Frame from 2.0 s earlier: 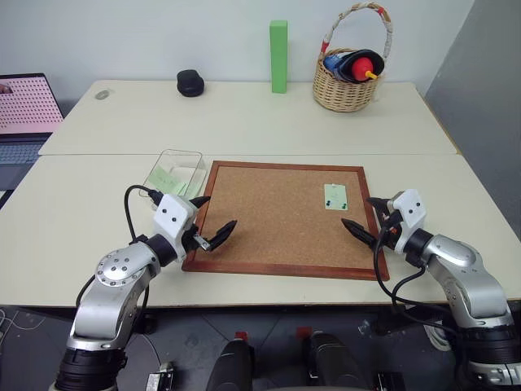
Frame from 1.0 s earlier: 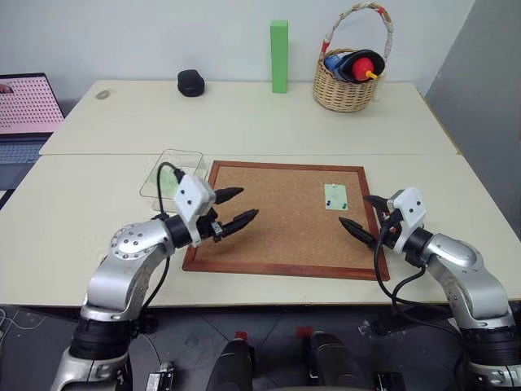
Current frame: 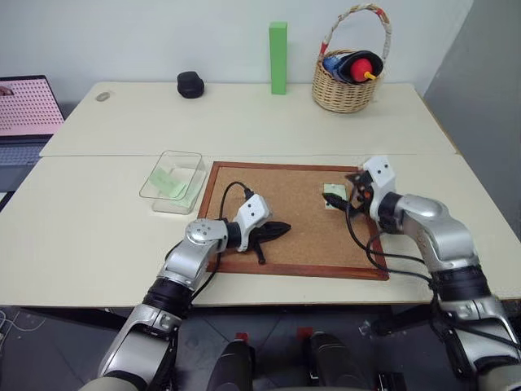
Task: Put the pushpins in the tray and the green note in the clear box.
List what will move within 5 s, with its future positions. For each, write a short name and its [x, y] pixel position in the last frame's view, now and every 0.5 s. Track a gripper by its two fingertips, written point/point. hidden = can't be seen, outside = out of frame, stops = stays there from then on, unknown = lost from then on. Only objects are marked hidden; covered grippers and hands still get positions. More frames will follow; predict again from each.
pale pushpin: [333, 185] [333, 185] [334, 180] [334, 175] [373, 191] [393, 207] [394, 209] [394, 209] hidden hidden hidden
dark blue pushpin: hidden [344, 205] [344, 205] [344, 205] [344, 205] [344, 205] [344, 205] [344, 205] [344, 205] [346, 205] [359, 202]
right gripper: [345, 176]/[322, 194] [340, 178]/[326, 188] [338, 175]/[329, 182] [335, 172]/[332, 176] [374, 189]/[371, 192] [394, 205]/[391, 208] [397, 205]/[392, 210] [390, 202]/[381, 209] [363, 201]/[356, 207] [347, 201]/[344, 205] [359, 199]/[357, 202]

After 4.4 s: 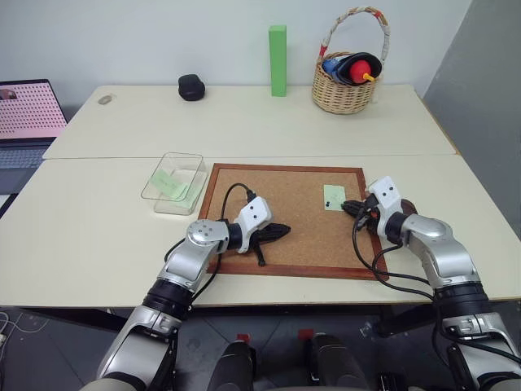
green note: [335, 197] [335, 197] [335, 197] [335, 197] [335, 197] [335, 197] [335, 197] [335, 197] [331, 187] [328, 184] [325, 190]
dark blue pushpin: [344, 205] [356, 203] [369, 200] [388, 208] [394, 210] [399, 212] [399, 212] [399, 212] hidden hidden hidden
black pushpin: [328, 204] [328, 204] [328, 204] [328, 204] [328, 204] [328, 204] [328, 204] [328, 204] [325, 190] [324, 185] [320, 190]
left gripper: [291, 227]/[291, 230] [291, 228]/[291, 230] [292, 228]/[292, 230] [292, 227]/[292, 230] [292, 227]/[292, 230] [292, 227]/[292, 230] [291, 227]/[291, 230] [290, 228]/[290, 230] [290, 228]/[290, 231] [284, 209]/[287, 216] [284, 183]/[289, 198]
right gripper: [344, 202]/[341, 206] [356, 199]/[354, 203] [368, 197]/[367, 200] [390, 204]/[387, 209] [401, 201]/[394, 209] [401, 193]/[390, 206] [343, 194]/[331, 205] [327, 200]/[322, 205] [323, 187]/[321, 190] [322, 182]/[320, 185] [317, 187]/[316, 190]

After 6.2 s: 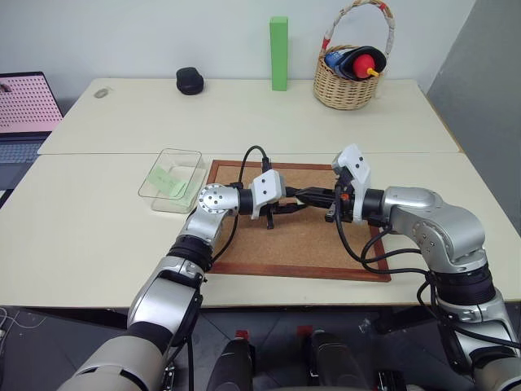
green note: [309, 201] [308, 203] [306, 205] [303, 206] [301, 205] [300, 205] [271, 181] [170, 158] [169, 169] [173, 179] [175, 183]
black pushpin: [300, 195] [302, 191] [330, 186] [382, 201] [406, 217] [403, 214] hidden hidden hidden hidden hidden
left gripper: [304, 191]/[309, 205] [304, 200]/[304, 205] [306, 205]/[306, 209] [303, 207]/[303, 210] [301, 206]/[301, 209] [300, 206]/[300, 209] [269, 183]/[270, 187] [173, 160]/[174, 164] [164, 161]/[176, 169] [158, 156]/[184, 170] [158, 147]/[190, 166]
right gripper: [296, 193]/[295, 195] [298, 188]/[298, 191] [327, 183]/[326, 186] [380, 198]/[379, 201] [408, 210]/[402, 216] [411, 199]/[394, 210] [355, 171]/[341, 191] [293, 160]/[283, 182] [286, 171]/[278, 196] [288, 177]/[281, 203] [296, 177]/[288, 204]

